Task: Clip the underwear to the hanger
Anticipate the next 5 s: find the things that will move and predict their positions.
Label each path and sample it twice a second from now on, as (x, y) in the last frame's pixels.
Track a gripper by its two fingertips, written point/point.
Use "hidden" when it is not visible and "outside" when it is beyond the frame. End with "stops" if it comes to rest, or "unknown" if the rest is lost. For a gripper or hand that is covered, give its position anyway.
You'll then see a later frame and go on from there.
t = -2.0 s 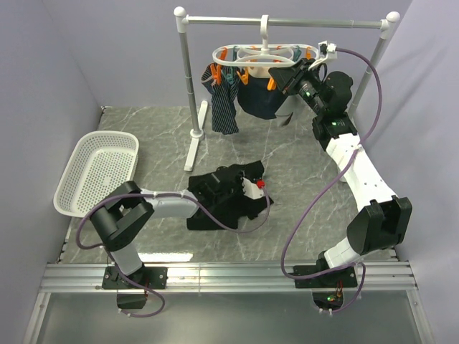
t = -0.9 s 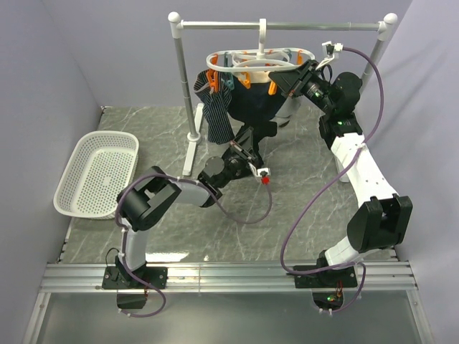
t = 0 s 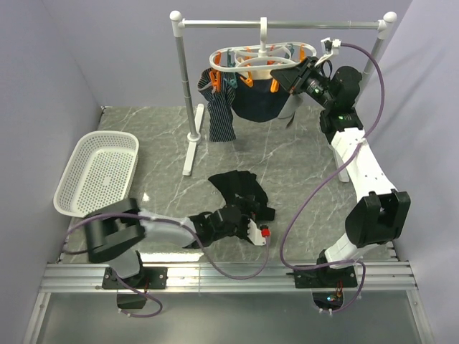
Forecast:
black underwear: (242, 195) (243, 196) (243, 196) (243, 198) (243, 198) (243, 198) (244, 196) (248, 175) (247, 154) (252, 142) (257, 136)
robot's left gripper: (255, 198)/(253, 220) (257, 184)/(250, 206) (255, 209)/(247, 223) (251, 211)/(244, 225) (247, 211)/(240, 225) (243, 220)/(239, 228) (243, 221)/(243, 221) (255, 177)/(255, 177) (256, 137)/(256, 137) (264, 116)/(264, 116) (264, 116)/(264, 116)

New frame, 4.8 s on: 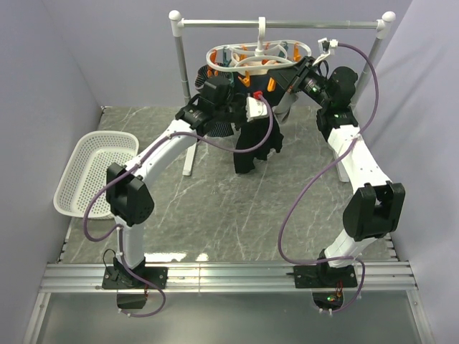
black underwear: (257, 138) (257, 134) (257, 132) (258, 131) stops
white oval clip hanger: (259, 57) (258, 56) (257, 55) (255, 54) (250, 54) (246, 55) (244, 55) stops
striped underwear: (216, 101) (215, 99) (213, 98) (212, 98) (208, 99) (207, 103) stops
navy underwear with beige waistband: (256, 90) (255, 89) (254, 88) (253, 87) (250, 87) (248, 88) stops
robot's left gripper: (264, 118)/(264, 118) (265, 108)/(265, 108) (266, 102)/(266, 102) (267, 101)/(267, 101) stops
robot's right gripper: (268, 71)/(270, 71) (267, 72)/(269, 72) (266, 72)/(269, 72) (266, 71)/(268, 71) (262, 72)/(265, 71) stops

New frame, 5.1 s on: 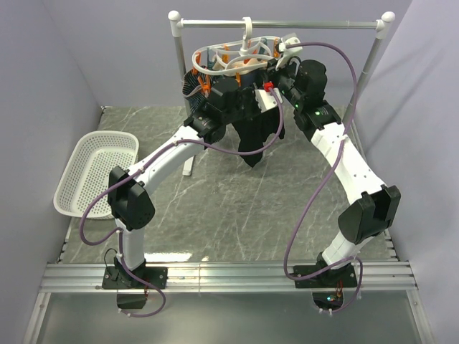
black underwear: (258, 128) (258, 128) (258, 128) (259, 127) (259, 127) (258, 125) (258, 123) (257, 120) (255, 118) (252, 116) (253, 114)
robot's left gripper: (269, 98)/(269, 98) (269, 98)/(269, 98) (269, 98)/(269, 98) (269, 97)/(269, 97) (269, 97)/(269, 97) (269, 97)/(269, 97) (269, 92)/(269, 92) (269, 90)/(269, 90) (268, 88)/(268, 88) (264, 87)/(264, 87) (262, 96)/(265, 101)
robot's right gripper: (260, 71)/(263, 69) (260, 71)/(263, 70) (259, 72)/(262, 70) (259, 72)/(262, 70) (258, 72)/(262, 71) (259, 72)/(262, 71) (260, 72)/(263, 70) (260, 71)/(263, 70) (260, 71)/(264, 69) (258, 77)/(273, 69) (255, 80)/(273, 72)

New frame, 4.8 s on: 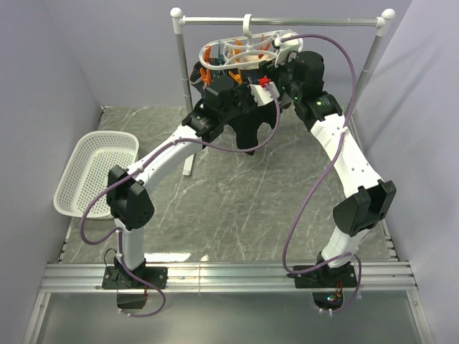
black underwear: (252, 116) (256, 110) (259, 106) (259, 116) stops
robot's left gripper: (263, 88)/(263, 88) (260, 105)/(265, 118) (234, 113)/(243, 127) (227, 101)/(239, 117) (230, 99)/(244, 111) (227, 99)/(243, 110) (220, 96)/(238, 105) (219, 95)/(238, 104) (220, 95)/(238, 105) (222, 96)/(240, 106) (222, 88)/(240, 98)
robot's right gripper: (257, 77)/(275, 69) (254, 88)/(272, 79) (265, 89)/(282, 80) (267, 84)/(281, 77) (250, 79)/(256, 75) (240, 75)/(247, 72) (233, 75)/(242, 72) (232, 77)/(240, 75) (233, 73)/(241, 71) (235, 67)/(240, 66) (235, 67)/(235, 67)

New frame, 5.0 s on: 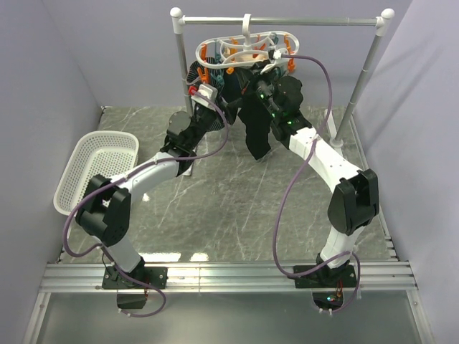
white oval clip hanger: (247, 50) (247, 51) (247, 52) (244, 51) (239, 51) (238, 51) (240, 51) (244, 51) stops
striped underwear: (208, 95) (208, 95) (207, 95) (206, 97) (205, 100) (204, 101) (205, 103) (206, 104) (207, 103) (210, 102) (213, 103)
robot's left gripper: (222, 88)/(240, 98) (220, 83)/(238, 92) (220, 72)/(239, 82) (228, 72)/(239, 79) (234, 77)/(237, 79) (233, 78)/(236, 80) (235, 80)/(238, 82) (221, 87)/(233, 96) (223, 107)/(232, 116) (233, 89)/(243, 98) (235, 85)/(244, 92)
robot's right gripper: (235, 67)/(235, 67) (234, 70)/(234, 70) (236, 68)/(237, 68) (240, 65)/(242, 65) (238, 69)/(244, 67) (237, 71)/(241, 69) stops

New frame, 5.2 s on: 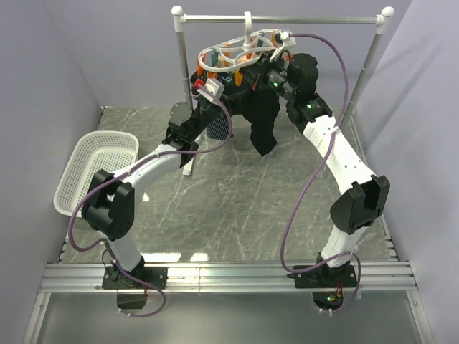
striped underwear: (212, 103) (207, 102) (207, 104) (210, 105) (211, 105) (210, 105) (209, 105) (204, 105) (204, 103) (202, 103) (200, 102)
navy underwear with beige waistband: (245, 85) (242, 87) (242, 87) (241, 89) (242, 89) (242, 89) (241, 89) (240, 91) stops
robot's left gripper: (235, 84)/(243, 91) (232, 81)/(238, 86) (233, 83)/(236, 85) (234, 84)/(236, 86) (235, 85)/(237, 86) (235, 85)/(237, 86) (235, 85)/(237, 87) (228, 99)/(236, 108) (229, 131)/(236, 141) (234, 119)/(242, 127) (236, 106)/(246, 117)
robot's right gripper: (240, 69)/(240, 69) (235, 72)/(235, 72) (239, 74)/(245, 73) (235, 81)/(242, 79) (229, 76)/(238, 74) (226, 74)/(235, 71) (229, 72)/(232, 71) stops

